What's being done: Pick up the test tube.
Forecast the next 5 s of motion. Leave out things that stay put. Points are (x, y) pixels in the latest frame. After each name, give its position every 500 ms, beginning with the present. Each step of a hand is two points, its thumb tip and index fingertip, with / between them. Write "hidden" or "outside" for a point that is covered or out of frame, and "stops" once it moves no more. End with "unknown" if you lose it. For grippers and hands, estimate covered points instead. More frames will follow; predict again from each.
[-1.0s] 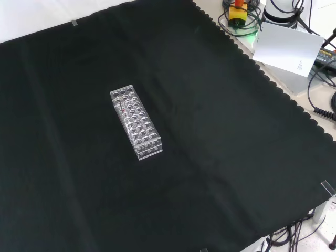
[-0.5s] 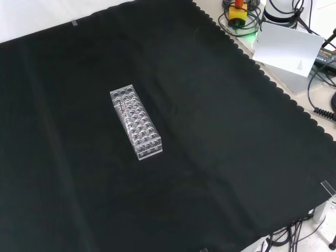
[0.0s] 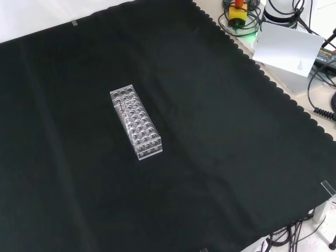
white and black robot hand: outside outside (158, 16)/(117, 10) (144, 35)/(104, 33) (133, 64)/(96, 65) (130, 80)/(96, 83) (133, 87)/(102, 92) (136, 95)/(108, 101) (140, 101)/(117, 107) (135, 104)/(114, 107) (132, 105)/(122, 107)

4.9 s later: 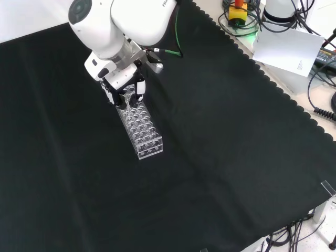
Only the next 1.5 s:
clear glass test tube: (128, 111) (123, 109) (122, 107) (118, 100)
white and black robot hand: (133, 105)/(123, 107) (128, 103)/(117, 106) (127, 101)/(117, 104) (125, 94)/(114, 96)

